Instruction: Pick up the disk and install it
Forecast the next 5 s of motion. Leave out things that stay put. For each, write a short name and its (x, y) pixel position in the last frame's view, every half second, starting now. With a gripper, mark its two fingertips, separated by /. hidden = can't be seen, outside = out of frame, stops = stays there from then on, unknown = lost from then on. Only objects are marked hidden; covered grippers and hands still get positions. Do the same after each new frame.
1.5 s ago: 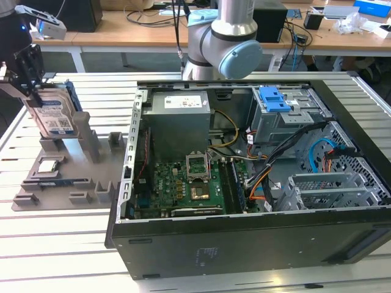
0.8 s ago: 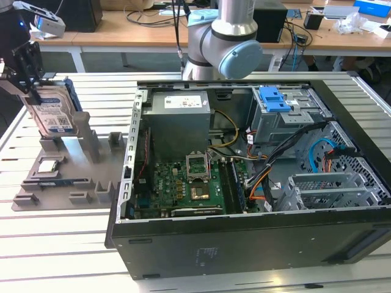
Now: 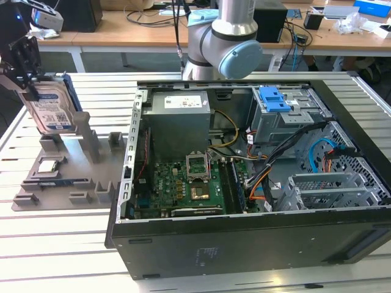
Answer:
hard disk in blue caddy: (52, 106) (51, 103) (49, 101) (48, 99) (46, 95) (45, 92) (44, 89) (43, 87) (41, 82) (39, 76) (37, 71)
robot gripper: (32, 100)/(38, 92) (31, 97)/(36, 90) (30, 95)/(35, 87) (28, 92)/(34, 84) (26, 88)/(31, 80) (24, 85)/(30, 77) (22, 82)/(28, 74) (21, 79)/(27, 71) (18, 74)/(24, 66) (15, 69)/(21, 61) (12, 63)/(18, 56)

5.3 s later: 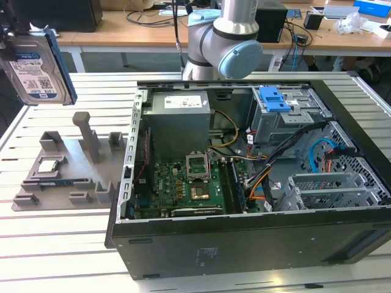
hard disk in blue caddy: (35, 68) (34, 62) (32, 56) (30, 51) (27, 44) (24, 37) (19, 23) (19, 21) (24, 21) (32, 21) (43, 21)
robot gripper: (10, 60)/(17, 53) (7, 54)/(14, 46) (4, 47)/(11, 40) (2, 41)/(8, 34) (0, 37)/(7, 31) outside outside outside outside (2, 9)/(8, 3) (13, 9)/(20, 3)

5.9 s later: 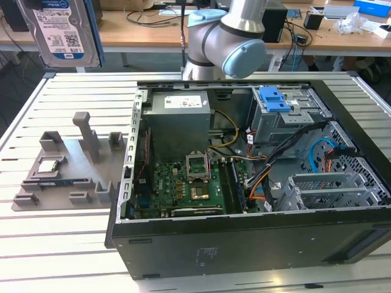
hard disk in blue caddy: (62, 21) (73, 21) (84, 21) (97, 21) (107, 21) (115, 21) (124, 21) (133, 21) (142, 21) (151, 21) (161, 21)
robot gripper: (34, 9)/(41, 3) (47, 9)/(54, 3) (61, 9)/(67, 3) (76, 9)/(81, 3) (87, 9)/(92, 3) (96, 9)/(101, 3) (106, 9)/(110, 3) (115, 9)/(120, 3) (125, 9)/(129, 3) (135, 9)/(138, 3) (145, 9)/(148, 3)

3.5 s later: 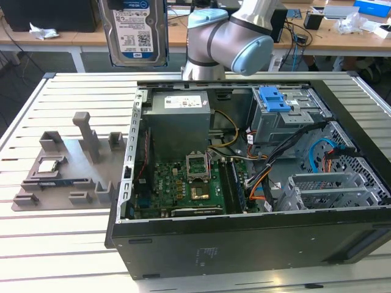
hard disk in blue caddy: (133, 21) (142, 21) (151, 21) (161, 21) (168, 21) (174, 21) (180, 21) (185, 21) (191, 22) (193, 22) (195, 23)
robot gripper: (115, 9)/(120, 3) (125, 9)/(129, 3) (135, 9)/(138, 3) (145, 9)/(148, 3) (153, 9)/(156, 3) (159, 9)/(161, 3) (165, 9)/(167, 3) (171, 9)/(172, 3) (177, 9)/(178, 3) (179, 10)/(180, 4) (181, 10)/(182, 4)

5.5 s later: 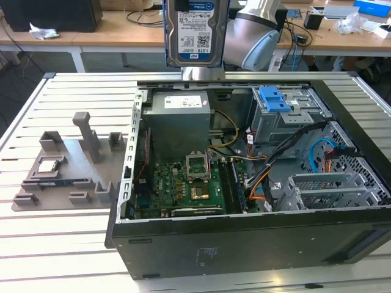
hard disk in blue caddy: (196, 23) (198, 24) (200, 24) (201, 24) (203, 26) (205, 27) (206, 28) (208, 30) (213, 33) (219, 38) (226, 43)
robot gripper: (182, 10)/(183, 4) (184, 11)/(184, 4) (185, 11)/(186, 5) (187, 11)/(188, 5) (189, 12)/(189, 6) (190, 14)/(191, 8) (192, 15)/(192, 9) (194, 17)/(194, 10) (198, 21)/(198, 14) (204, 26)/(204, 18) (210, 30)/(209, 23)

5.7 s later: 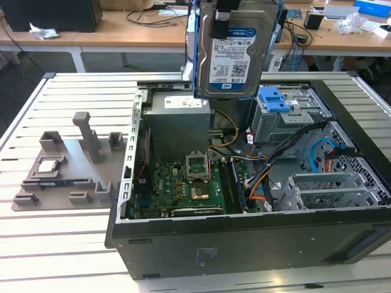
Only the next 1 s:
hard disk in blue caddy: (235, 49) (245, 54) (254, 58)
robot gripper: (219, 37)/(218, 29) (230, 42)/(228, 34) (241, 47)/(238, 39)

